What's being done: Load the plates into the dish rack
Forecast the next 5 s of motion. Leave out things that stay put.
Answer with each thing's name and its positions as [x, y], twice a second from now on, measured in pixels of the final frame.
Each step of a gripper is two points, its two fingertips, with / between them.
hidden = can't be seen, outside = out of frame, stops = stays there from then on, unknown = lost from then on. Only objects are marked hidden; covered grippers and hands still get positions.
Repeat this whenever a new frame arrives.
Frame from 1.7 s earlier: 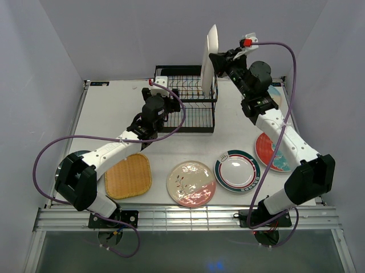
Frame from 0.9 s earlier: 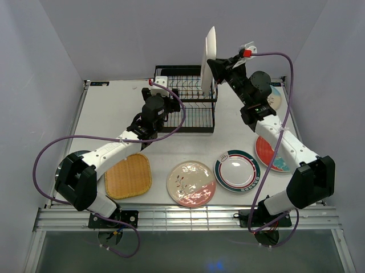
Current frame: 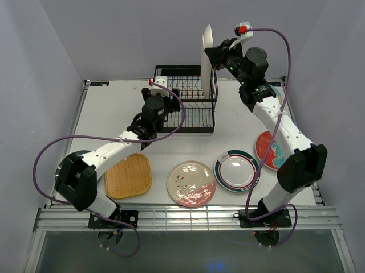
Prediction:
robot's left gripper: [156, 95]/[175, 95] [156, 95]/[175, 95] [156, 95]/[175, 95] [156, 95]/[176, 96] [154, 95]/[174, 96] [144, 88]/[165, 89] [132, 98]/[154, 99] [117, 124]/[139, 127] [124, 132]/[144, 137] [118, 131]/[139, 134] [107, 130]/[129, 129]
robot's right gripper: [207, 49]/[208, 49] [205, 51]/[211, 50] [202, 56]/[215, 54] [201, 62]/[217, 60] [205, 66]/[221, 63] [210, 81]/[226, 77] [215, 108]/[230, 104] [210, 145]/[222, 141] [193, 161]/[205, 155] [171, 168]/[183, 156] [161, 181]/[171, 163]

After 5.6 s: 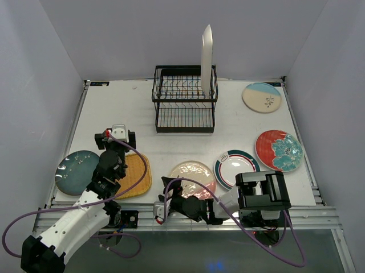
orange woven-pattern square plate: [128, 176] [128, 176] [128, 176] [128, 176] [135, 172] [146, 166] [149, 162] [150, 159] [155, 149] [161, 124] [164, 86]
robot's left gripper: [106, 130]/[127, 130] [105, 131]/[126, 130] [103, 131]/[123, 129] [101, 130]/[121, 128] [101, 130]/[121, 128] [98, 129]/[119, 127] [94, 127]/[116, 124] stops
robot's right gripper: [158, 194]/[161, 177] [148, 197]/[147, 182] [141, 198]/[139, 185] [138, 194]/[136, 187] [144, 188]/[144, 187] [152, 182]/[152, 181] [153, 177]/[153, 176] [155, 175]/[156, 173] [162, 167]/[163, 166] [164, 132]/[166, 130] [165, 87]/[168, 85]

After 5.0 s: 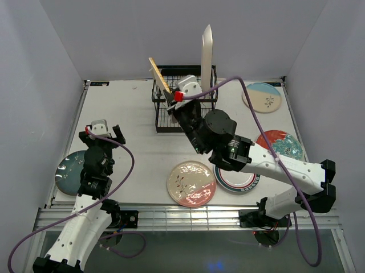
orange woven-pattern square plate: [164, 89] [174, 70] [181, 65] [184, 65] [186, 61] [188, 60] [192, 61] [196, 65] [198, 67] stops
robot's right gripper: [165, 88]/[168, 87] [165, 59]/[167, 58] [180, 53]/[182, 53] [185, 56]/[187, 56] [186, 51]/[188, 51] [188, 49]/[190, 49] [192, 51]/[194, 51] [198, 55]/[200, 55] [201, 58]/[203, 58] [199, 59]/[201, 59] [198, 58]/[204, 59]

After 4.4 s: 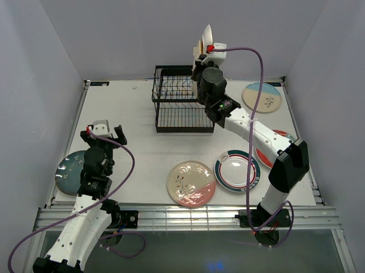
robot's left gripper: [98, 127]/[119, 125] [98, 127]/[119, 125] [98, 127]/[119, 125] [98, 127]/[119, 125] [99, 127]/[120, 125] [102, 128]/[123, 127] [103, 129]/[124, 129] [95, 132]/[116, 129] [80, 145]/[100, 138] [76, 148]/[97, 143] [73, 151]/[96, 147]
robot's right gripper: [199, 59]/[201, 59] [199, 58]/[204, 59] [198, 57]/[205, 58] [205, 53]/[212, 54] [205, 81]/[216, 81] [179, 133]/[196, 124] [195, 156]/[211, 148] [183, 161]/[198, 152] [181, 159]/[195, 149] [178, 162]/[192, 152] [177, 162]/[191, 151]

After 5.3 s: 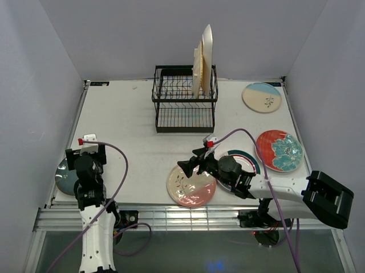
dark teal round plate: [79, 173] [79, 173] [79, 173] [79, 173] [79, 173] [81, 170] [84, 166] [86, 163] [88, 159] [93, 158] [99, 157]
robot's left gripper: [72, 154]/[93, 150] [54, 175]/[71, 167] [50, 187]/[69, 177] [53, 190]/[68, 182] [59, 189]/[70, 182] [65, 183]/[72, 179] [67, 175]/[69, 173] [60, 164]/[61, 164] [65, 152]/[65, 151] [72, 147]/[72, 147] [77, 147]/[78, 147]
robot's right gripper: [178, 161]/[191, 151] [179, 162]/[193, 151] [176, 164]/[190, 153] [174, 164]/[187, 153] [173, 164]/[186, 153] [173, 164]/[186, 153] [173, 164]/[186, 153] [173, 164]/[186, 153] [172, 164]/[186, 153] [171, 165]/[184, 153] [162, 166]/[175, 153]

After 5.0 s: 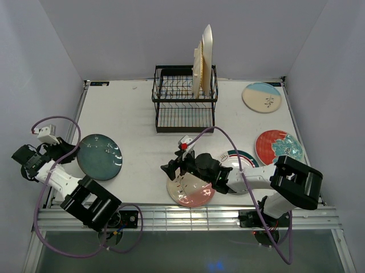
dark teal round plate: [99, 157] [107, 158] [112, 159] [112, 159] [112, 159] [112, 159] [115, 159] stops
robot's left gripper: [78, 146]/[78, 146] [89, 152]/[90, 152] [91, 153]/[92, 153] [89, 155]/[94, 152] [90, 154]/[96, 151] [92, 152]/[98, 149] [95, 151]/[99, 149] [90, 148]/[97, 145] [77, 135]/[92, 132] [107, 121]/[122, 124] [129, 133]/[143, 136]
robot's right gripper: [161, 166]/[174, 153] [159, 166]/[171, 153] [159, 166]/[172, 153] [160, 166]/[173, 153] [160, 166]/[172, 152] [160, 166]/[172, 152] [163, 167]/[175, 153] [163, 167]/[175, 153] [167, 171]/[180, 157] [170, 188]/[183, 172] [173, 195]/[180, 184]

